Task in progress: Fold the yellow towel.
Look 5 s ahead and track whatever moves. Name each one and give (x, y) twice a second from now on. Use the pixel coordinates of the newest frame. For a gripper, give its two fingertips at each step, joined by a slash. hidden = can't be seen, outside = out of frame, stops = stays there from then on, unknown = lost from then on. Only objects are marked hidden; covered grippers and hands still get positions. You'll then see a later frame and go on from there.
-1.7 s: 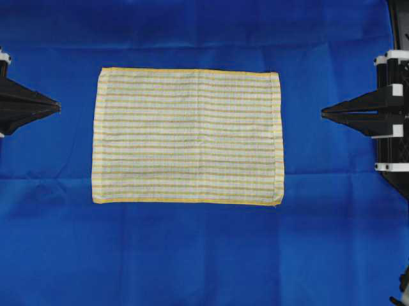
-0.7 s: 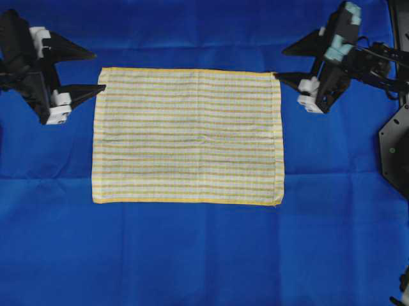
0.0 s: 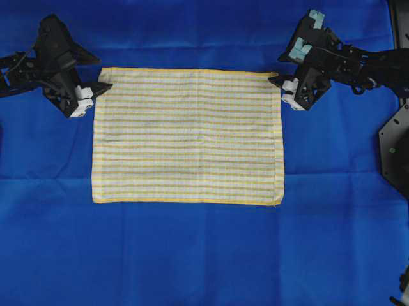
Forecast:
yellow checked towel: (188, 136) (189, 134) (189, 131) (190, 129) (190, 133) (189, 141) (188, 161) (188, 164) stops
robot's left gripper: (98, 60)/(112, 86) (104, 72)/(105, 75) (104, 68)/(105, 71) (100, 61)/(102, 64) (99, 67)/(100, 69) (94, 107)/(95, 110) (87, 167)/(86, 170) (91, 179)/(91, 182) (95, 172)/(93, 192) (98, 133)/(100, 167) (101, 117)/(108, 148)
robot's right gripper: (269, 81)/(283, 58) (272, 74)/(275, 69) (275, 71)/(278, 66) (279, 64)/(282, 59) (279, 69)/(282, 64) (281, 103)/(283, 98) (280, 159)/(281, 153) (277, 176)/(278, 171) (276, 195)/(278, 172) (272, 167)/(279, 135) (272, 138)/(284, 110)

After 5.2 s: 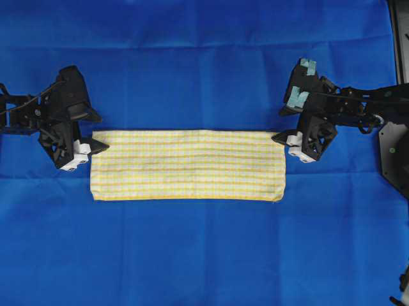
yellow checked towel: (188, 165) (188, 163) (187, 154) (185, 140) (183, 122) (195, 109) (223, 107) (238, 110) (242, 112) (227, 120) (211, 124)
robot's left gripper: (99, 119)/(107, 149) (103, 134)/(104, 138) (101, 127)/(102, 131) (86, 113)/(87, 117) (93, 132)/(93, 137) (129, 173)/(129, 178) (212, 193)/(212, 199) (253, 200)/(253, 205) (254, 202)/(254, 207) (229, 206)/(228, 211) (199, 209)/(199, 214)
robot's right gripper: (272, 140)/(285, 112) (277, 136)/(279, 131) (277, 129)/(278, 125) (284, 116)/(286, 111) (267, 86)/(269, 81) (254, 26)/(257, 22) (251, 5)/(255, 2) (246, 2)/outside (247, 10)/(250, 7) (228, 15)/(231, 11) (201, 23)/(204, 19)

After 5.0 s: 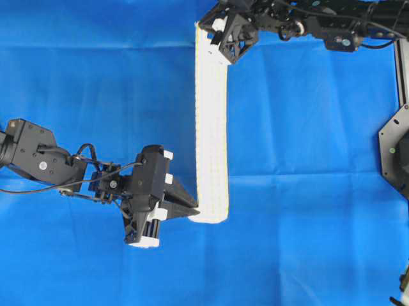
yellow checked towel: (212, 124) (205, 127) (198, 129) (191, 132) (191, 132) (191, 132) (191, 131) (190, 128) (191, 123) (191, 120) (191, 132)
robot's left gripper: (199, 209)/(199, 214) (195, 198)/(191, 228) (167, 168)/(162, 209) (138, 105)/(142, 142) (138, 75)/(148, 110) (160, 29)/(178, 62) (168, 34)/(182, 57) (177, 42)/(179, 45) (177, 35)/(179, 39) (173, 30)/(175, 33) (174, 40)/(176, 44)
robot's right gripper: (201, 23)/(204, 19) (193, 38)/(200, 28) (188, 45)/(205, 17) (219, 53)/(236, 25) (224, 56)/(241, 28) (217, 49)/(236, 24) (211, 56)/(230, 33) (219, 52)/(222, 48) (219, 42)/(222, 38) (220, 29)/(223, 25) (217, 46)/(221, 42)

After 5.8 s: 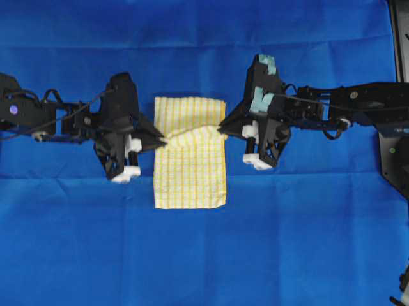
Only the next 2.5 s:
yellow checked towel: (190, 151) (190, 155) (190, 160) stops
robot's left gripper: (165, 142)/(166, 146) (165, 177)/(165, 181) (168, 180)/(168, 184) (169, 167)/(169, 200) (143, 158)/(141, 191) (78, 140)/(69, 176)
robot's right gripper: (221, 131)/(223, 125) (219, 161)/(220, 155) (219, 168)/(220, 163) (214, 185)/(219, 158) (235, 191)/(235, 150) (305, 178)/(298, 135)

